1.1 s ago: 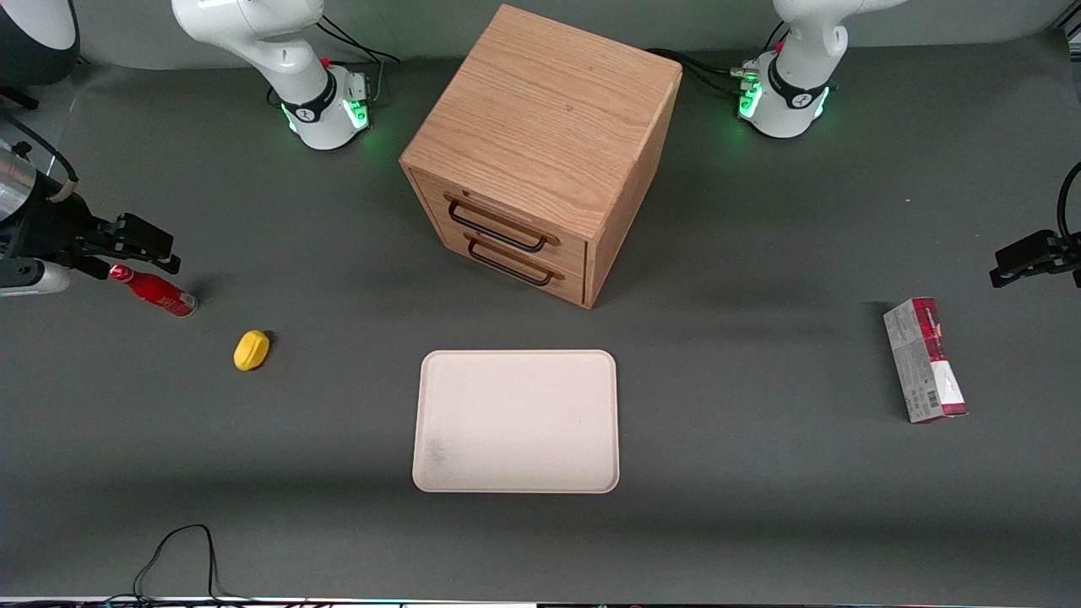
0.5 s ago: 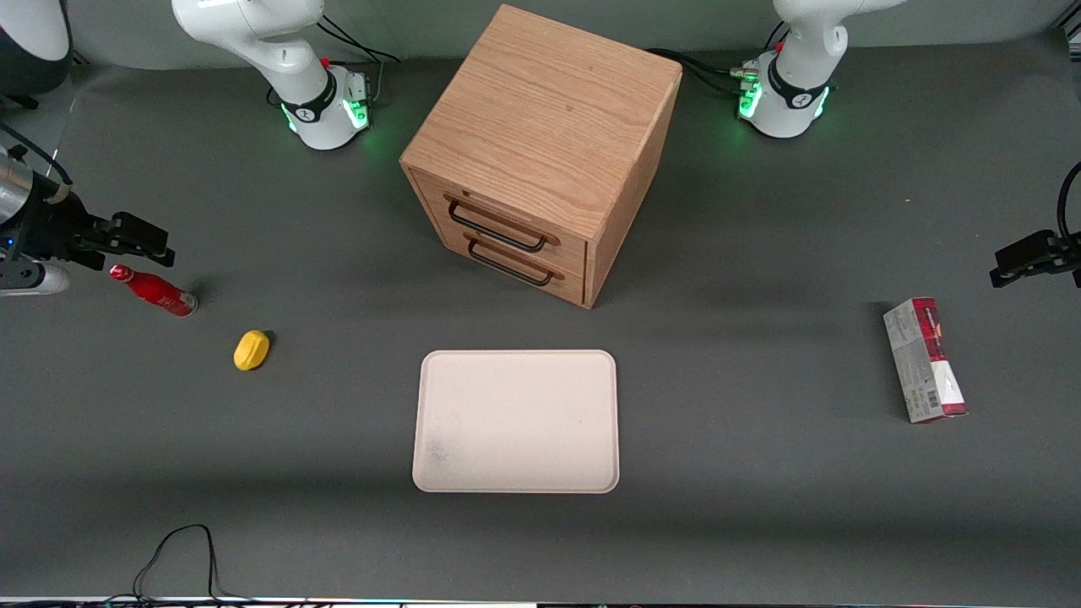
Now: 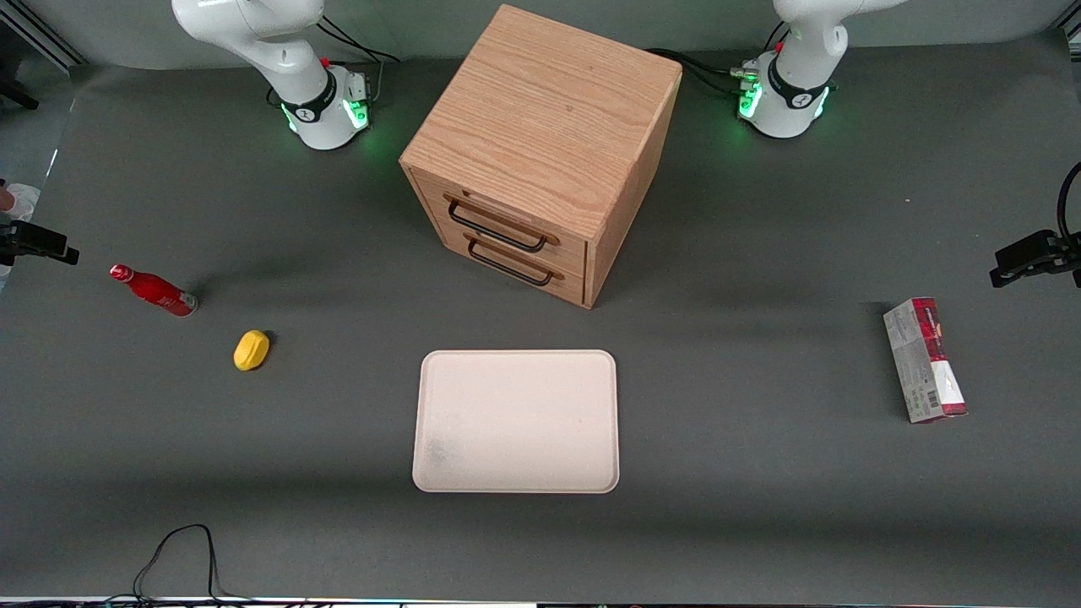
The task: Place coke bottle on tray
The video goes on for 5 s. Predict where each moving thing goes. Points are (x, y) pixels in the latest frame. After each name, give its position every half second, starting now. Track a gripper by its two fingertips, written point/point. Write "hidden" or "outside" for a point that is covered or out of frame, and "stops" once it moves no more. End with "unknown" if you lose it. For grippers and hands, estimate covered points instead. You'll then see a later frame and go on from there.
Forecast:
red coke bottle: (157, 291) (157, 291) (157, 291) (157, 291) (157, 291) (147, 312) (165, 344) (236, 372) (344, 419) (402, 441) (426, 448)
gripper: (19, 261)/(77, 260) (73, 272)/(121, 267) (105, 274)/(149, 268) (111, 280)/(151, 275) (128, 282)/(144, 279) (120, 298)/(137, 296) (118, 332)/(137, 332) (196, 357)/(219, 357) (311, 402)/(333, 401) (400, 437)/(419, 436) (405, 439)/(428, 438)

